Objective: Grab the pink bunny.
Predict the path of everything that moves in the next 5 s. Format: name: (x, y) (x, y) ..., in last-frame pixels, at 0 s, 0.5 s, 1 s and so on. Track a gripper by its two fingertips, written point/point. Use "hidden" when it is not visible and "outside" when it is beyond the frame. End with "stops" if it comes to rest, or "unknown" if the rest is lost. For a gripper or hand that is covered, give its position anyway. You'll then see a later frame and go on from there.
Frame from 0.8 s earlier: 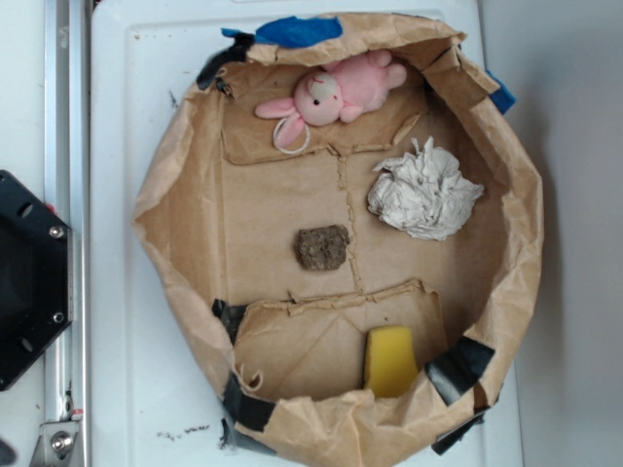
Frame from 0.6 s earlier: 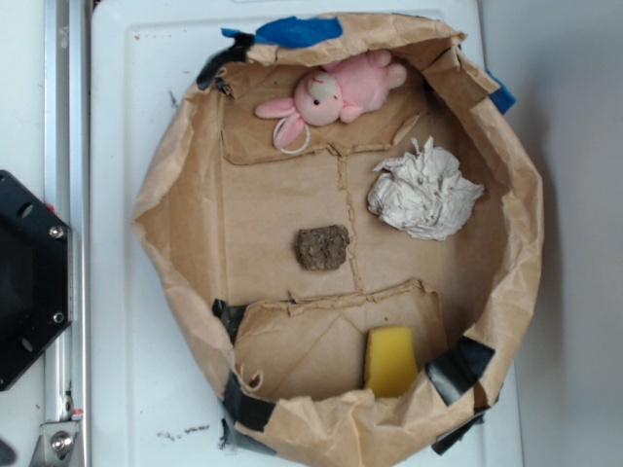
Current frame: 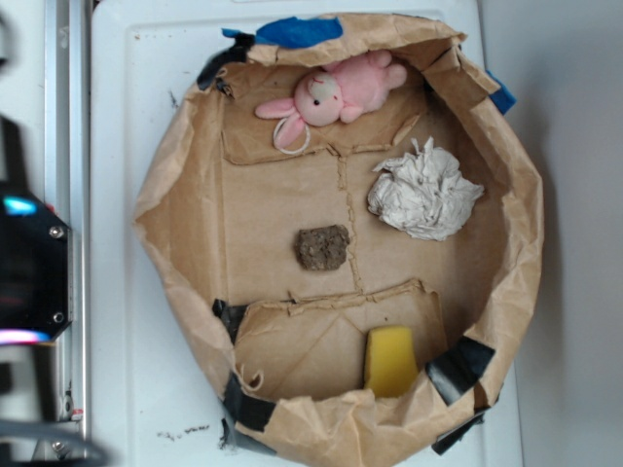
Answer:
robot's right gripper: (42, 211)/(46, 372) (248, 179)/(263, 313) (283, 99)/(314, 211) (287, 97)/(318, 208) (359, 130)/(381, 223) (346, 152)/(363, 242) (306, 144)/(325, 230) (279, 107)/(302, 193) (272, 89)/(300, 173) (309, 63)/(343, 144) (332, 51)/(364, 128)

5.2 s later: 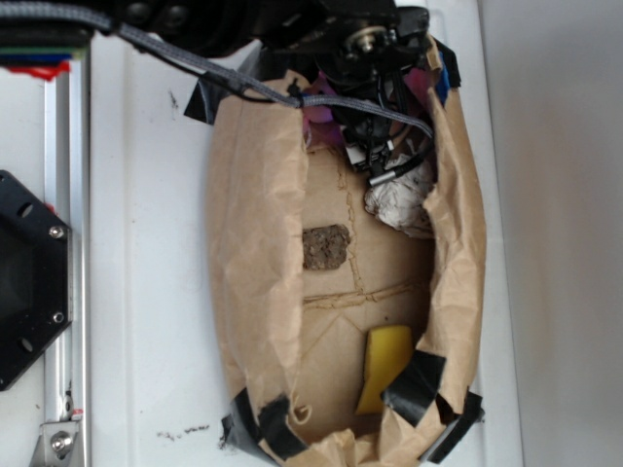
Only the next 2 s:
pink plush bunny: (335, 90) (336, 90) (337, 91) (333, 105) (310, 175)
robot's right gripper: (334, 56)/(365, 133) (338, 67)/(360, 126) (337, 75)/(353, 123) (331, 85)/(346, 133) (322, 173)/(327, 229)

